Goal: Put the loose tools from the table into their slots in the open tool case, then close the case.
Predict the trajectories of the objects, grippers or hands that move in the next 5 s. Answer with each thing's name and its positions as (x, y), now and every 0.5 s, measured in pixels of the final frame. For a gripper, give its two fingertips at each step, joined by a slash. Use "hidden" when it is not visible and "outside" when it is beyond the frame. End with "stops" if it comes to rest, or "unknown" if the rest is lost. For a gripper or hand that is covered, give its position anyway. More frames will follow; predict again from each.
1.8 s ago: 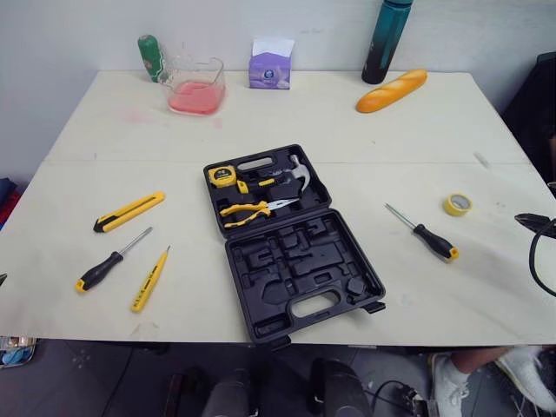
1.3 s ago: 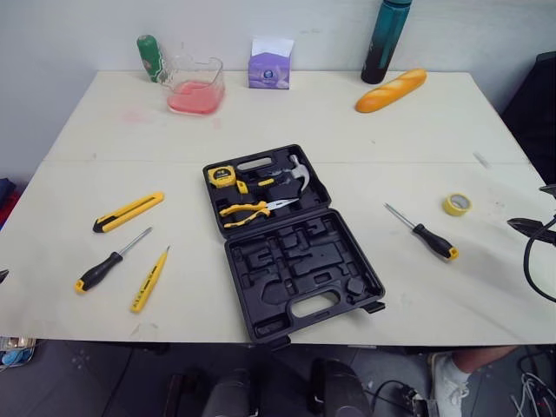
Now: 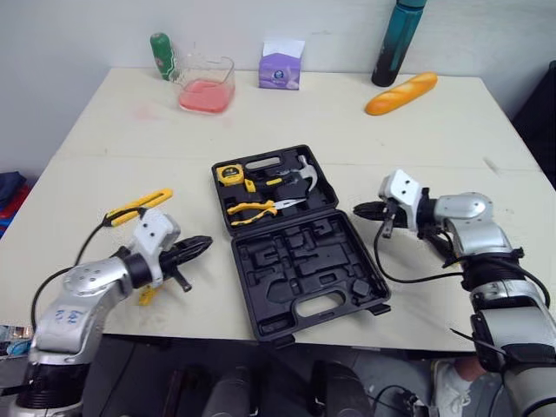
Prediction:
black tool case: (295, 242) (295, 241) (294, 240) (303, 245) (307, 248) (303, 248) (300, 248) (295, 248) (288, 247) (290, 247) (295, 247)
black and yellow screwdriver: hidden hidden (118, 256) (126, 251) (126, 251) hidden (117, 256) (111, 261) (103, 267) (104, 266) (110, 261)
black and yellow screwdriver: (434, 240) (436, 240) (437, 241) (445, 246) (447, 248) (441, 243) (437, 241) (431, 237) (423, 233) (424, 234) (429, 236)
yellow voltage tester pen: (157, 275) (158, 275) (159, 274) (166, 269) (167, 269) (162, 272) (158, 275) (152, 279) (145, 284) (146, 283) (151, 279)
left gripper: (211, 238)/(212, 242) (223, 234)/(223, 238) (234, 230)/(235, 234) (245, 226)/(246, 230) (248, 226)/(248, 230) (211, 225)/(212, 229) (54, 219)/(90, 238) outside outside outside (73, 260)/(98, 284)
right gripper: (354, 208)/(354, 211) (348, 208)/(348, 212) (342, 208)/(342, 213) (356, 226)/(356, 230) (361, 232)/(361, 237) (404, 220)/(403, 224) (527, 203)/(509, 217) (554, 200)/(540, 217) (554, 200)/(548, 219) (484, 189)/(462, 222) (370, 186)/(358, 235)

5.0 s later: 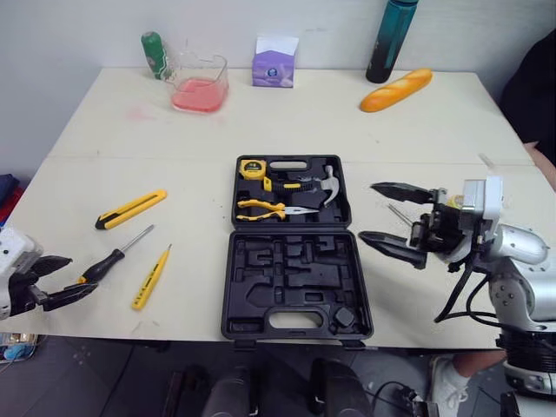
black and yellow screwdriver: (110, 261) (107, 263) (109, 262) (110, 257) (183, 228) (256, 229) (278, 237) (282, 239) stops
black and yellow screwdriver: (429, 236) (426, 236) (428, 236) (430, 236) (435, 239) (437, 240) (439, 241) stops
yellow voltage tester pen: (151, 279) (148, 280) (150, 280) (151, 279) (155, 275) (158, 274) (160, 272) stops
left gripper: (73, 260)/(98, 284) (88, 265)/(113, 288) (95, 267)/(112, 283) (98, 264)/(111, 275) (170, 227)/(176, 246) (237, 227)/(237, 242) (262, 232)/(259, 243) (269, 234)/(265, 249) (274, 236)/(269, 257) (291, 225)/(282, 238) (295, 216)/(289, 227)
right gripper: (370, 186)/(358, 235) (347, 213)/(344, 269) (346, 218)/(345, 275) (347, 220)/(347, 276) (372, 217)/(367, 268) (388, 225)/(381, 273) (390, 228)/(380, 277) (384, 225)/(373, 273) (377, 221)/(364, 269) (376, 217)/(364, 266) (381, 218)/(369, 265)

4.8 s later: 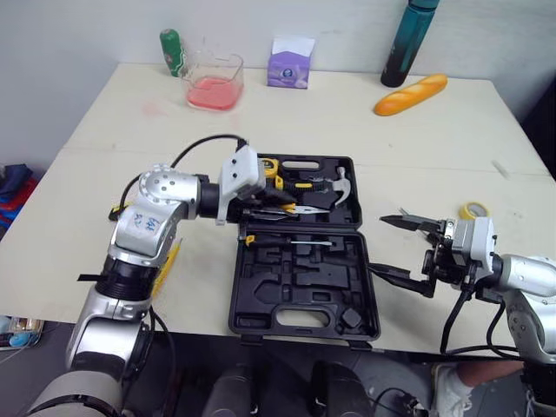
black and yellow screwdriver: (281, 241) (283, 241) (282, 242) (284, 247) (283, 249) (280, 249) (275, 248) stops
yellow voltage tester pen: (162, 271) hidden hidden hidden hidden hidden hidden (152, 284) stops
left gripper: (297, 200)/(288, 216) (292, 240)/(291, 243) (290, 239)/(289, 243) (292, 245)/(291, 249) (291, 247)/(290, 251) (214, 243)/(225, 252) (118, 237)/(144, 253) (22, 231)/(63, 254) (65, 229)/(98, 257) (115, 228)/(140, 263) (194, 232)/(207, 279)
right gripper: (380, 218)/(367, 266) (383, 218)/(370, 265) (381, 221)/(367, 267) (384, 221)/(370, 267) (386, 224)/(370, 269) outside outside outside outside (542, 227)/(508, 251) (487, 231)/(458, 255)

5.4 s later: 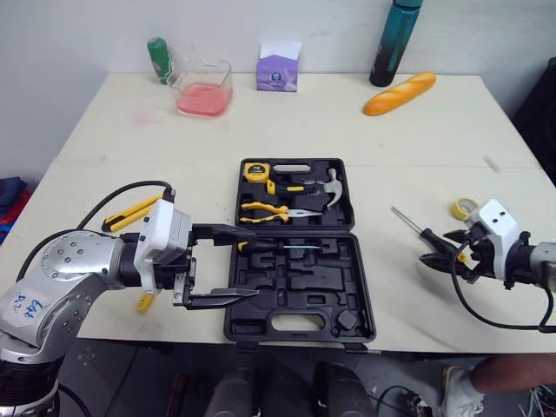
black and yellow screwdriver: (434, 240) (443, 243) (439, 242) (443, 235) (368, 210) (313, 257) stops
left gripper: (257, 235)/(260, 292) (256, 242)/(259, 300) (260, 245)/(261, 304) (260, 242)/(261, 301) (244, 249)/(247, 304) (219, 256)/(228, 306) (216, 254)/(226, 303) (212, 252)/(224, 301) (210, 254)/(222, 301) (211, 250)/(223, 298) (214, 246)/(226, 294)
right gripper: (443, 235)/(419, 258) (450, 244)/(426, 265) (455, 247)/(439, 262) (457, 241)/(445, 253) (390, 208)/(384, 228) (328, 250)/(327, 263) (328, 250)/(327, 262) (327, 249)/(327, 264) (325, 241)/(328, 269) (327, 226)/(328, 259) (301, 251)/(301, 255)

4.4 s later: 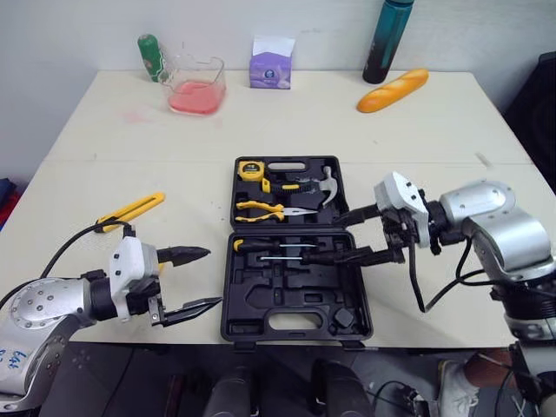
black tool case: (294, 248) (294, 248) (293, 248) (290, 250) (287, 250) (285, 249) stops
black and yellow screwdriver: (268, 245) (268, 245) (267, 245) (264, 247) (262, 248) (260, 248) stops
black and yellow screwdriver: (312, 258) (312, 258) (311, 258) (309, 259) (306, 260) (305, 259) stops
yellow voltage tester pen: (149, 281) (150, 282) (150, 283) (147, 286) (144, 287) (141, 289) stops
left gripper: (210, 251)/(222, 299) (213, 247)/(225, 295) (212, 250)/(224, 297) (211, 253)/(224, 299) (193, 247)/(208, 292) (85, 248)/(117, 281) (15, 257)/(56, 282) (6, 267)/(46, 291) (32, 276)/(71, 296) (113, 284)/(149, 294) (123, 290)/(162, 296)
right gripper: (333, 221)/(334, 260) (306, 246)/(307, 256) (299, 254)/(300, 259) (296, 256)/(297, 262) (310, 245)/(311, 257) (405, 213)/(395, 243) (465, 200)/(447, 238) (470, 207)/(452, 243) (448, 215)/(434, 254) (383, 225)/(384, 275) (365, 230)/(370, 283)

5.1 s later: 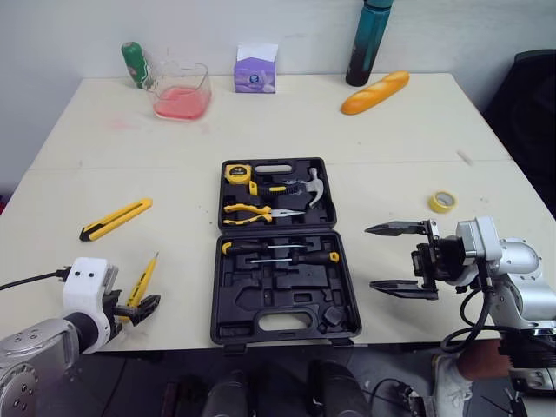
black and yellow screwdriver: (257, 248) (261, 247) (264, 246) stops
yellow voltage tester pen: (138, 290) (143, 287) (174, 261) (204, 235) (241, 254) (259, 267) (265, 269) stops
left gripper: (122, 291)/(161, 296) (139, 290)/(153, 293) (165, 263)/(175, 272) (192, 235)/(196, 252) (230, 248)/(226, 265) (249, 261)/(247, 274) (256, 264)/(254, 275) (259, 263)/(256, 275) (264, 254)/(261, 269) (267, 239)/(264, 255) (266, 252)/(264, 262)
right gripper: (364, 230)/(369, 284) (356, 229)/(362, 286) (365, 229)/(367, 284) (374, 229)/(373, 282) (380, 238)/(379, 290) (377, 241)/(374, 292) (373, 239)/(369, 291) (369, 236)/(364, 288) (372, 236)/(367, 288) (381, 239)/(375, 290) (378, 236)/(372, 287)

